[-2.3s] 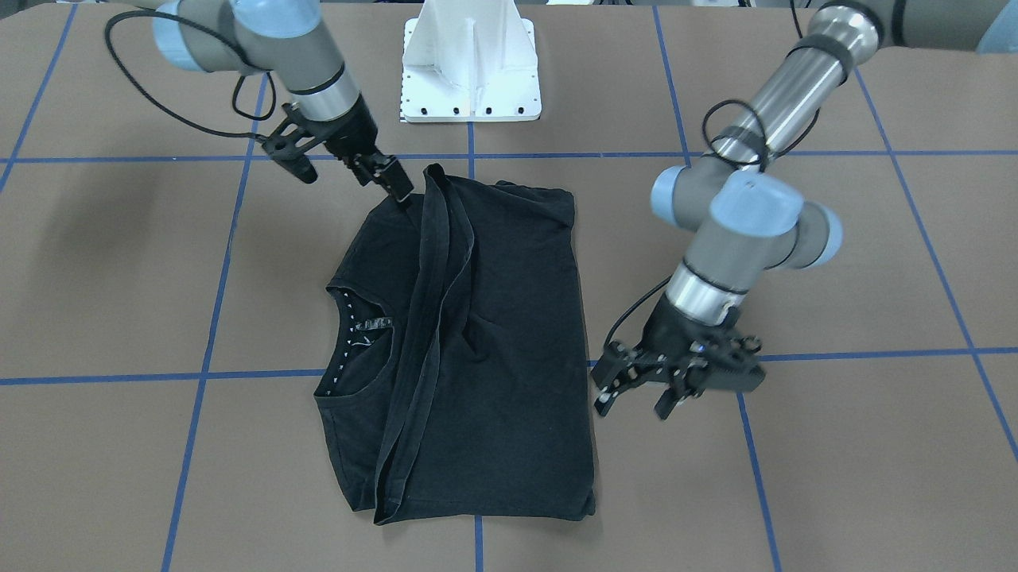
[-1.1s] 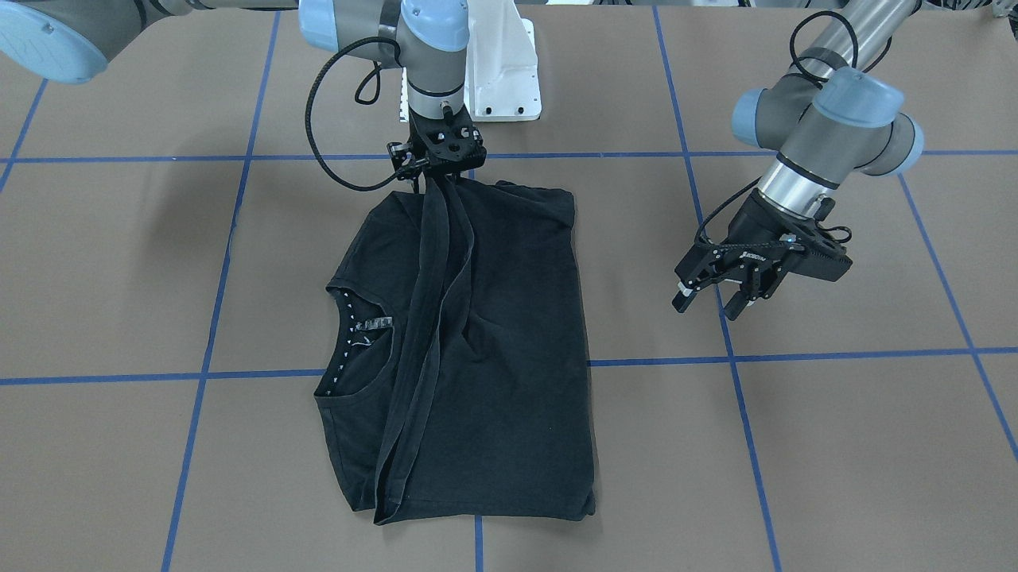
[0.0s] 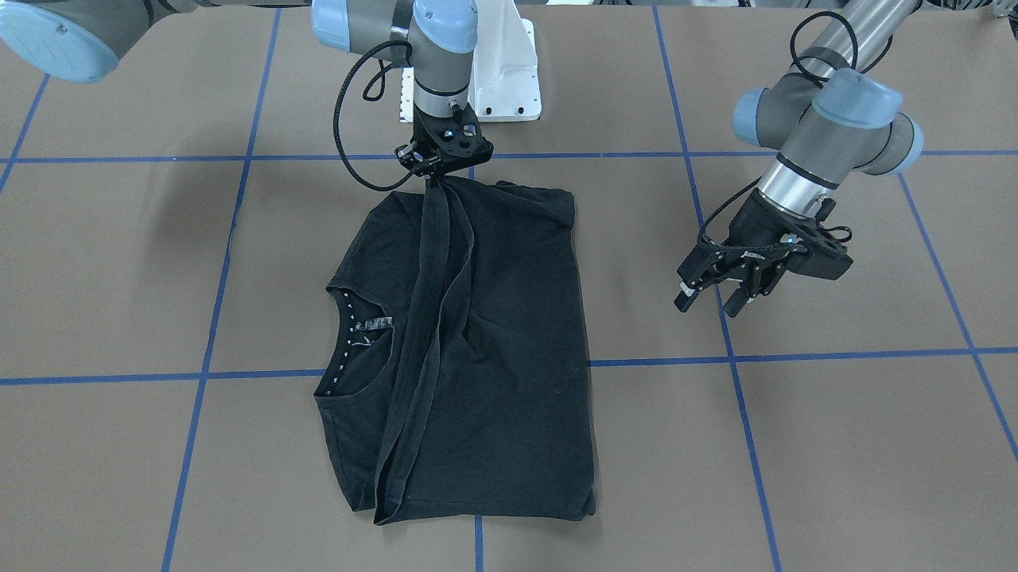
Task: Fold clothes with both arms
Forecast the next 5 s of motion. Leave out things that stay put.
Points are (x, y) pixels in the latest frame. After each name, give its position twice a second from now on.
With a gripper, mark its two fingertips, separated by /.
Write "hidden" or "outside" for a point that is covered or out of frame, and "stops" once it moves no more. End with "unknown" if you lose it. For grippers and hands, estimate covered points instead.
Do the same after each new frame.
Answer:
black T-shirt: (468, 353) (460, 338) (454, 329) (451, 325) stops
robot's right gripper: (436, 186)/(432, 187) (410, 183)/(409, 183) (382, 160)/(380, 160) (382, 151)/(340, 153) (410, 175)/(357, 179) (432, 222)/(386, 226) (434, 235)/(397, 238) (423, 238)/(417, 238) (420, 238)/(419, 239) (382, 245)/(382, 245) (368, 248)/(367, 248)

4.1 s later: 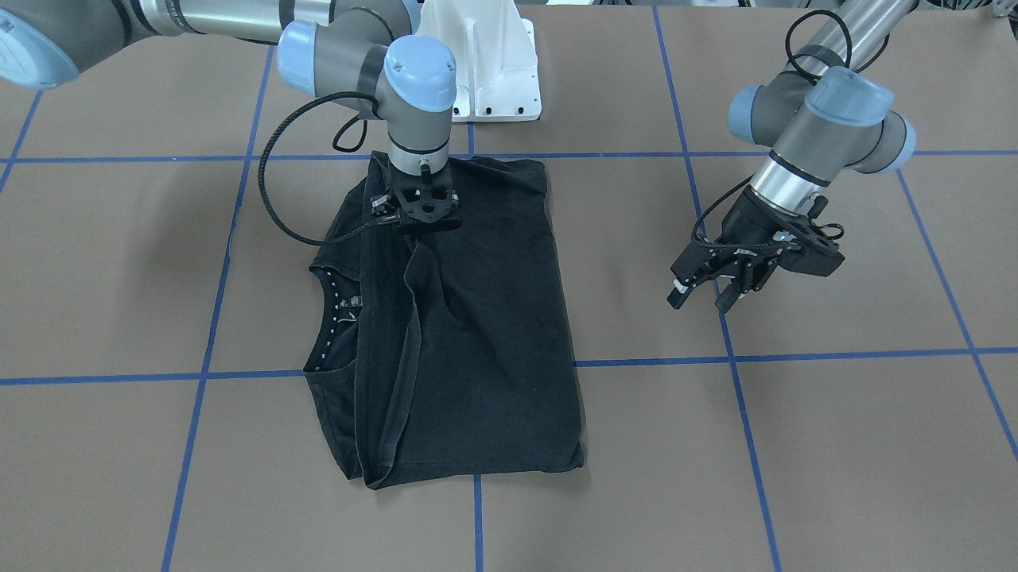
robot's right gripper: (414, 240)/(414, 240) (375, 245)/(375, 245) (365, 250)/(365, 250) (360, 257)/(359, 257) (369, 258)/(343, 260) (390, 271)/(331, 276) (423, 305)/(372, 311) (422, 306)/(387, 311) (412, 316)/(377, 321) (415, 311)/(382, 318) (408, 312)/(390, 316)

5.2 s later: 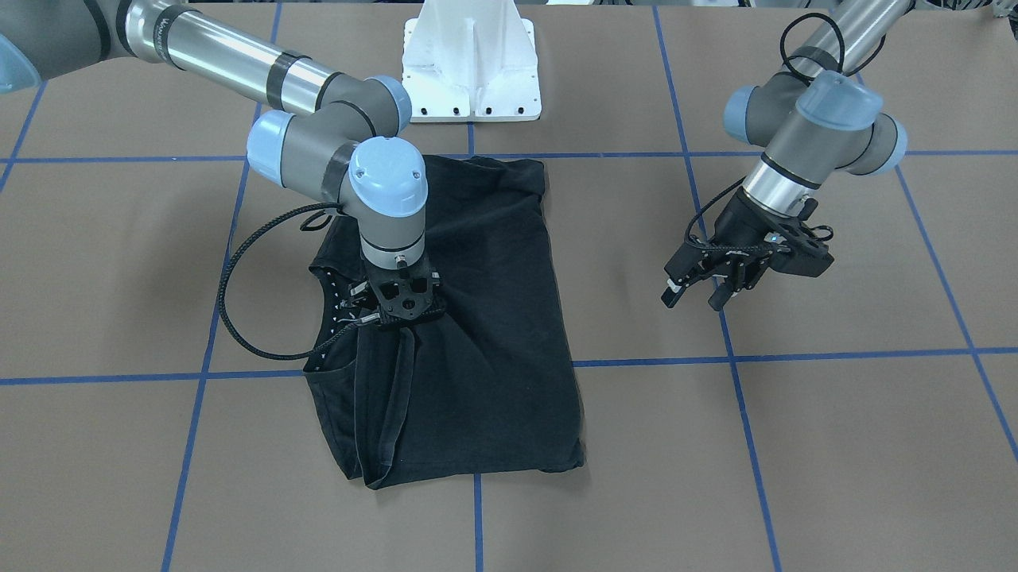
robot's right gripper: (398, 316)/(398, 316) (389, 324)/(388, 324) (348, 311)/(348, 312) (353, 301)/(330, 306) (370, 296)/(312, 299) (373, 273)/(330, 249) (376, 225)/(348, 199) (377, 206)/(352, 181) (380, 205)/(355, 180) (378, 206)/(357, 185) (375, 204)/(362, 191)

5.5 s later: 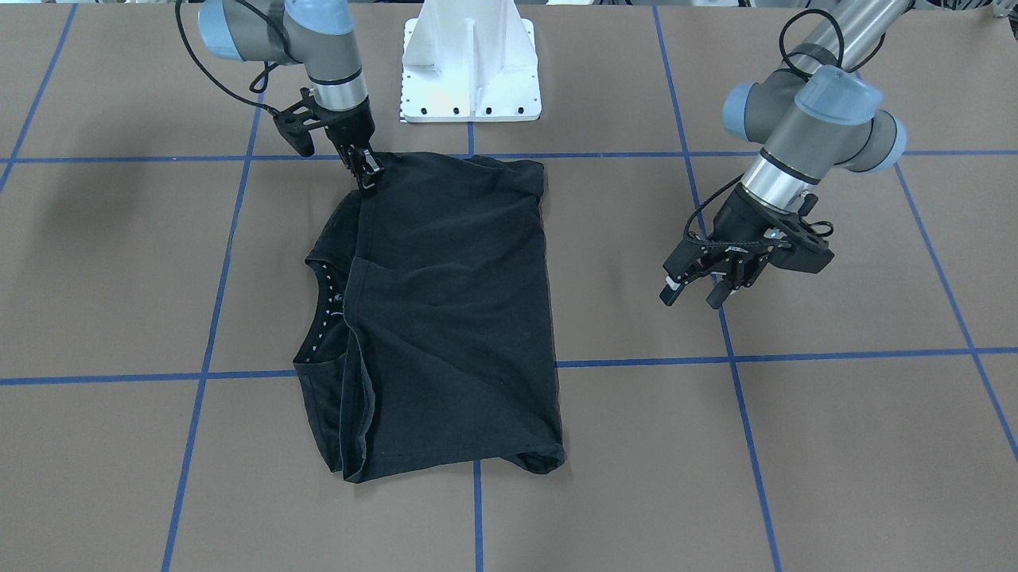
black T-shirt: (436, 315) (433, 313) (433, 313) (433, 313) (433, 313) (433, 313) (433, 313) (433, 311) (433, 306) (434, 301) (432, 288)
robot's left gripper: (708, 307)/(665, 303) (671, 283)/(633, 281) (567, 202)/(536, 200) (547, 176)/(518, 178) (542, 172)/(516, 174) (536, 168)/(515, 170) (534, 168)/(517, 170) (527, 168)/(521, 169) (518, 157)/(517, 157) (514, 133)/(513, 133) (503, 93)/(502, 93)
robot's right gripper: (369, 198)/(368, 197) (361, 193)/(360, 191) (359, 191)/(358, 190) (359, 191)/(358, 190) (360, 192)/(359, 190) (358, 193)/(357, 192) (358, 194)/(357, 193) (358, 194)/(357, 193) (356, 193)/(355, 192) (355, 188)/(354, 187) (346, 175)/(345, 174)

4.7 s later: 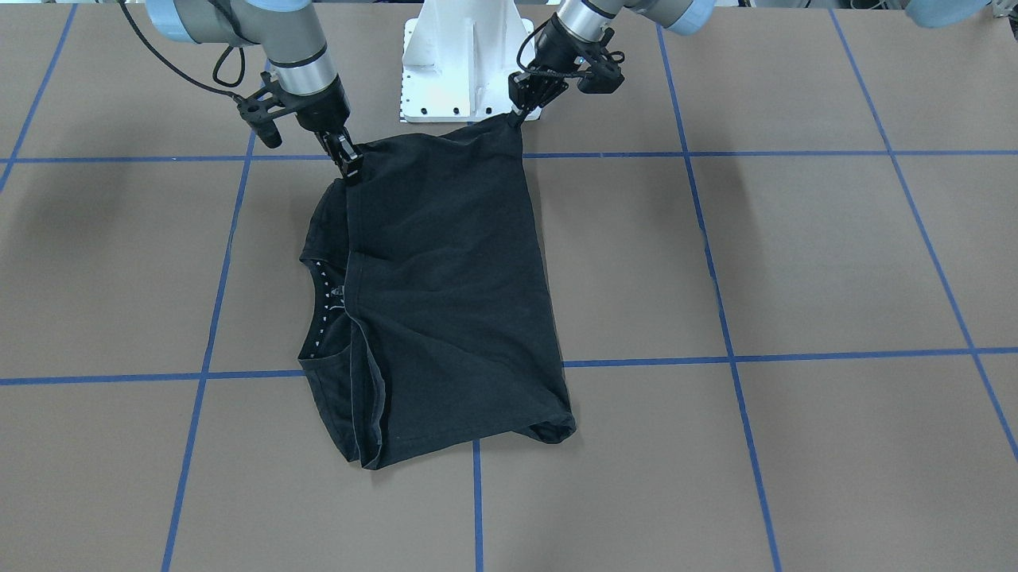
black T-shirt: (434, 299) (431, 281) (427, 263) (426, 255) (431, 279) (436, 302) (441, 321) stops
robot's left gripper: (511, 125)/(511, 125) (501, 70)/(500, 70) (503, 59)/(502, 59) (509, 107)/(509, 107) (534, 166)/(534, 166) (574, 281)/(568, 283) (617, 344)/(577, 356) (610, 333)/(568, 343) (638, 343)/(594, 351) (655, 345)/(610, 352) (656, 341)/(611, 348)
robot's right gripper: (354, 186)/(353, 184) (338, 165)/(337, 163) (316, 153)/(315, 152) (323, 181)/(322, 179) (340, 249)/(339, 248) (366, 372)/(361, 365) (416, 468)/(374, 423) (433, 395)/(390, 357) (449, 296)/(441, 291) (446, 273)/(446, 273) (441, 292)/(441, 292)

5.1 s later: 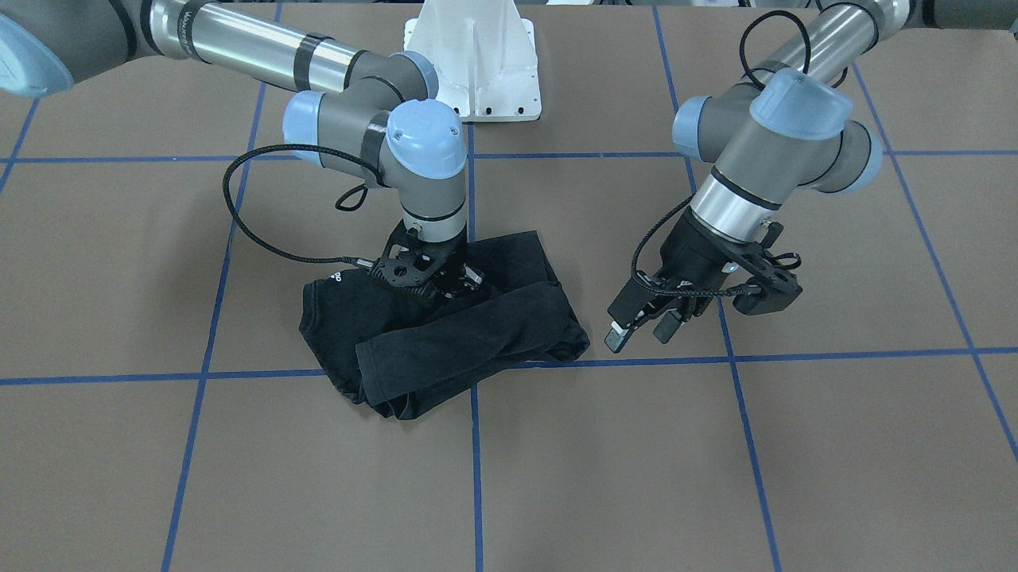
black T-shirt: (441, 321) (441, 323) (442, 324) (442, 325) (442, 325) (443, 326) (445, 326) (453, 330) (461, 334) (461, 341) (461, 348)
robot's left gripper: (657, 340)/(612, 348) (662, 341)/(617, 349) (668, 340)/(624, 349) (672, 339)/(628, 348) (673, 337)/(630, 346) (679, 329)/(636, 336) (702, 303)/(661, 308) (714, 286)/(674, 288) (713, 275)/(673, 278) (715, 266)/(674, 268) (741, 270)/(699, 272)
robot's right gripper: (444, 301)/(444, 301) (459, 345)/(459, 345) (505, 400)/(505, 400) (530, 408)/(530, 408) (498, 303)/(498, 303) (494, 292)/(494, 292) (538, 340)/(538, 340) (588, 365)/(588, 365) (604, 357)/(604, 357) (598, 368)/(598, 368) (566, 386)/(563, 385)

